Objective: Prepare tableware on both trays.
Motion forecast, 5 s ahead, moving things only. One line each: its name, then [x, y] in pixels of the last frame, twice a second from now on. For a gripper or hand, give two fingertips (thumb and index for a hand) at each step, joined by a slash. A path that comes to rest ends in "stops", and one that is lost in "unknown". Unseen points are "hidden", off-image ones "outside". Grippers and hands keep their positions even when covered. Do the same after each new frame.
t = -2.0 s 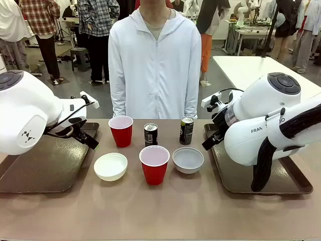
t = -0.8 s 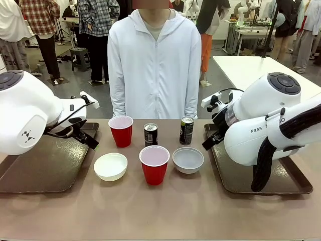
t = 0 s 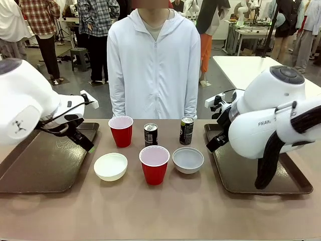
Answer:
red plastic cup: [121, 131] [121, 131] [121, 131] [121, 131] [121, 131] [121, 131] [121, 131] [121, 131] [121, 131] [121, 129] [137, 87]
hand on the left: outside outside outside outside outside outside outside [122, 106]/[119, 109] [131, 117]/[107, 131] [131, 119]/[110, 129] [148, 89]/[139, 98]
robot's left gripper: [90, 150]/[75, 138] [73, 159]/[59, 148] [70, 159]/[55, 149] [36, 154]/[41, 158] [8, 142]/[13, 156] outside outside stops
robot's right gripper: [227, 140]/[210, 151] [245, 138]/[226, 148] [246, 141]/[227, 150] [262, 156]/[250, 146] [296, 160]/[285, 142] [315, 161]/[305, 140] outside/[313, 140] outside/[313, 141] outside/[313, 141] [318, 158]/[308, 139] [295, 120]/[271, 105]

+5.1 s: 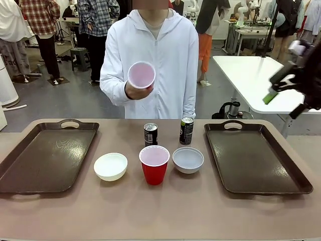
red plastic cup: [141, 77] [120, 84] [57, 116] [35, 129] stops
gray bowl: [188, 160] [188, 160] [188, 160] [188, 160] [188, 160] [188, 160] [188, 160] [188, 160] [189, 161] [197, 148] [232, 151]
hand on the left: [152, 82]/[146, 90] [128, 84]/[121, 94] [69, 110]/[55, 114] [53, 126]/[43, 124] [73, 117]/[69, 115] outside outside outside outside outside outside
robot's right gripper: [287, 118]/[261, 105] [250, 133]/[220, 129] [254, 132]/[223, 128] [233, 139]/[206, 136] [205, 149]/[181, 147] [209, 150]/[186, 150] [206, 160]/[195, 160] [202, 162]/[200, 162] [203, 160]/[202, 160] [211, 148]/[210, 148] [250, 152]/[249, 152]

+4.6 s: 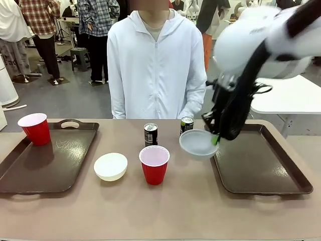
black Pepsi can: [187, 131] [186, 131] [188, 129] [207, 127] [235, 129] [240, 134] stops
gray bowl: [199, 145] [241, 152] [260, 153] [249, 153] [252, 165] [267, 174] [242, 162] [236, 162] [238, 163] stops
hand on the right: outside outside [179, 127]/[191, 128] [199, 127]/[212, 126] [227, 128]/[241, 125] [230, 126]/[244, 120] outside outside outside outside outside
robot's right gripper: [217, 144]/[216, 144] [261, 156]/[260, 156] [281, 155]/[280, 155] [257, 151]/[256, 151] [288, 176]/[286, 176] [284, 171]/[283, 171] [252, 162]/[251, 162] [251, 164]/[250, 164] [260, 167]/[245, 163] [271, 158]/[248, 152] [288, 153]/[259, 148]

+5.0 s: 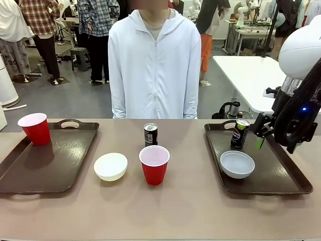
black Pepsi can: [151, 137] [151, 137] [151, 137] [151, 137] [151, 136] [151, 99] [151, 70] [123, 89] [77, 125] [60, 138] [56, 141]
hand on the left: outside outside [132, 110]/[132, 117] [144, 115]/[142, 126] [154, 127]/[151, 141] [153, 92]/[155, 105] [150, 64]/[157, 78] [125, 83]/[124, 93] [85, 121]/[67, 122] [75, 129]/[56, 126] [103, 123]/[93, 123]
robot's left gripper: outside outside outside outside [29, 131]/[7, 130] [65, 132]/[41, 128] [102, 140]/[78, 138] [97, 150]/[74, 147] [43, 164]/[23, 159] stops
robot's right gripper: [288, 153]/[259, 148] [289, 152]/[259, 148] [289, 152]/[259, 148] [310, 145]/[284, 136] [318, 147]/[305, 132] outside outside stops

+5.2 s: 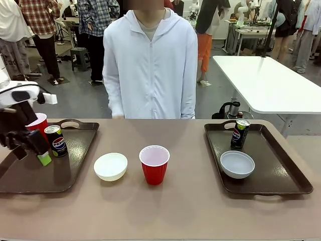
red plastic cup: [154, 165] [154, 165] [154, 165] [154, 165] [154, 165] [154, 165] [154, 165] [154, 165] [154, 165] [154, 121] [167, 87]
white bowl: [111, 167] [111, 167] [111, 167] [111, 167] [111, 167] [111, 167] [106, 167] [69, 167] [48, 163] [36, 164] [35, 166]
hand on the right: outside outside outside outside outside outside [179, 118]/[182, 122] [170, 119]/[173, 123] [156, 147]/[168, 155] [149, 120]/[158, 130] [159, 91]/[166, 100]
robot's left gripper: [46, 163]/[25, 158] [76, 144]/[53, 141] [104, 148]/[82, 144] [105, 156]/[84, 149] [101, 161]/[96, 159] [99, 162]/[99, 162] [95, 162]/[94, 161] [58, 163]/[57, 162] [35, 160]/[34, 160] [17, 166]/[16, 166] [22, 167]/[21, 167]

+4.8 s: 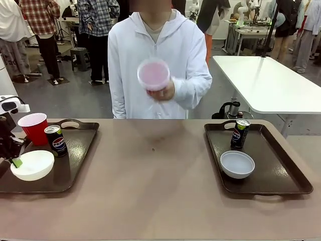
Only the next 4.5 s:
red plastic cup: [154, 77] [187, 103] [219, 129] [223, 134] stops
white bowl: [33, 165] [37, 168] [42, 172] stops
hand on the right: [147, 83]/[149, 93] [177, 104]/[190, 112] [206, 126]/[231, 131] [212, 126]/[230, 125] [217, 118]/[221, 117] outside outside outside outside outside
robot's left gripper: [18, 166]/[17, 166] [32, 169]/[21, 169] [39, 165]/[20, 165] [28, 163]/[4, 162] [15, 158]/outside [16, 160]/outside [15, 155]/outside outside outside outside

